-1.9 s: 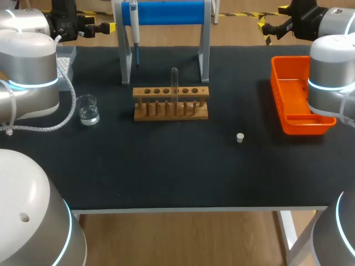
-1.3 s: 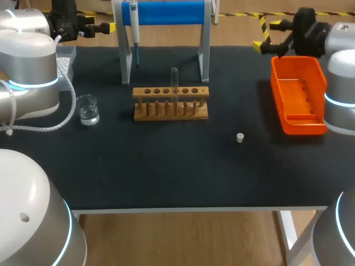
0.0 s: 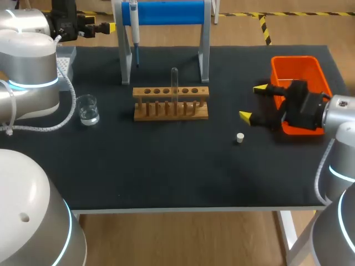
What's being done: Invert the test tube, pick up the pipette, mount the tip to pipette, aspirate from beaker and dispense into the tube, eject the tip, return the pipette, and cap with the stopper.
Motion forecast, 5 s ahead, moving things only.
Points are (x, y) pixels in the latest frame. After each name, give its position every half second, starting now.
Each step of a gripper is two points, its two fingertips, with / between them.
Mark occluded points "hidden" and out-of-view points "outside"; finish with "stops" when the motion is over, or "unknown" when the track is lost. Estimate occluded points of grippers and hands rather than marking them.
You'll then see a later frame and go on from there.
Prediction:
robot's left gripper: (96, 19)/(114, 25) (96, 19)/(114, 25) (115, 34)/(134, 46) (130, 72)/(150, 88) (132, 85)/(151, 102) stops
robot's right gripper: (239, 112)/(251, 91) (238, 113)/(251, 92) (238, 113)/(251, 92) (238, 113)/(251, 92) (238, 113)/(251, 92) (237, 113)/(250, 91) (226, 90)/(232, 67) (211, 79)/(212, 59) (192, 80)/(191, 61) (183, 84)/(181, 66) (174, 88)/(173, 70)

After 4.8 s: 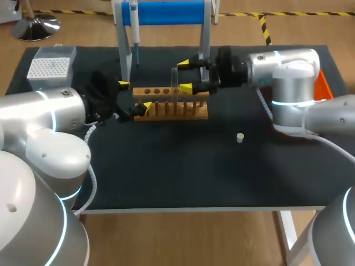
clear glass test tube: (175, 91) (175, 91) (175, 91) (175, 90) (175, 89) (175, 86) (174, 82) (175, 75) (178, 74) (181, 74) (186, 77)
robot's right gripper: (178, 87)/(176, 68) (170, 89)/(169, 70) (166, 88)/(166, 71) (164, 82)/(164, 76) (165, 80)/(165, 76) (164, 77)/(164, 73) (163, 72)/(163, 68) (164, 65)/(164, 60) (169, 61)/(169, 56) (169, 61)/(169, 57) (176, 61)/(176, 59)

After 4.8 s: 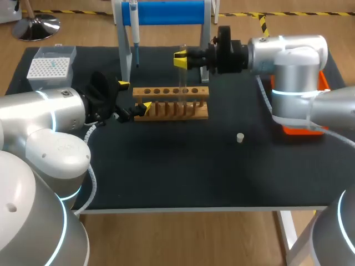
clear glass test tube: (183, 75) (192, 79) (195, 81) (195, 85) stops
robot's left gripper: (130, 86)/(149, 103) (130, 86)/(149, 103) (130, 86)/(149, 103) (130, 86)/(149, 103) (130, 86)/(149, 103) (130, 86)/(149, 103) (130, 86)/(149, 103) (130, 86)/(149, 103) (130, 80)/(149, 99) (132, 72)/(147, 99) (138, 63)/(145, 94)
robot's right gripper: (172, 61)/(172, 57) (180, 61)/(180, 60) (181, 62)/(181, 65) (182, 65)/(182, 69) (181, 67)/(181, 71) stops

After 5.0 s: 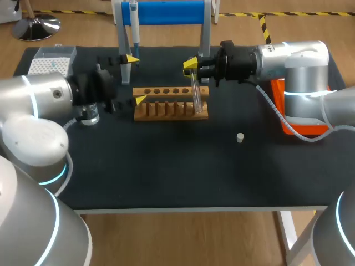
robot's left gripper: (138, 63)/(145, 94) (135, 61)/(141, 93) (146, 66)/(146, 93) (160, 67)/(159, 91) (182, 73)/(180, 96) (197, 84)/(195, 107) (204, 89)/(202, 107) (207, 90)/(205, 104) (206, 92)/(205, 101) (204, 95)/(204, 99) (204, 94)/(203, 99)
robot's right gripper: (182, 66)/(182, 72) (182, 66)/(182, 72) (182, 66)/(182, 72) (182, 66)/(182, 72) (182, 66)/(182, 72) (182, 66)/(182, 72) (182, 66)/(182, 72) (182, 66)/(182, 72) (182, 66)/(182, 72) (182, 65)/(182, 72) (182, 57)/(181, 80)

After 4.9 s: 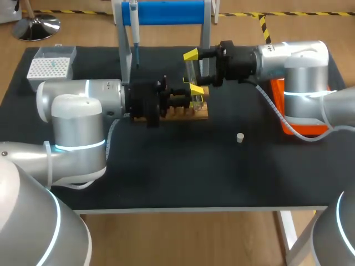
robot's right gripper: (182, 59)/(181, 79) (186, 57)/(185, 77) (209, 72)/(211, 79) (214, 87)/(219, 79) (207, 102)/(214, 82) (203, 100)/(209, 81) (196, 102)/(206, 84) (196, 108)/(206, 90) (194, 109)/(205, 91) (192, 109)/(203, 90) (190, 108)/(200, 89)

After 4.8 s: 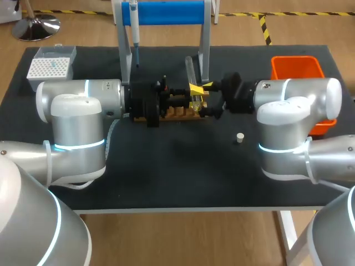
clear glass test tube: (194, 84) (194, 84) (194, 83) (194, 77) (194, 75) (189, 73) (183, 70) (180, 67) (178, 62) (177, 62) (176, 65)
robot's left gripper: (204, 94)/(203, 99) (204, 94)/(203, 99) (204, 94)/(203, 99) (206, 77)/(205, 84) (201, 70)/(201, 77) (200, 67)/(201, 74) (189, 54)/(191, 59) (186, 46)/(188, 50) (185, 40)/(187, 44) (182, 41)/(184, 45) (181, 44)/(182, 49)

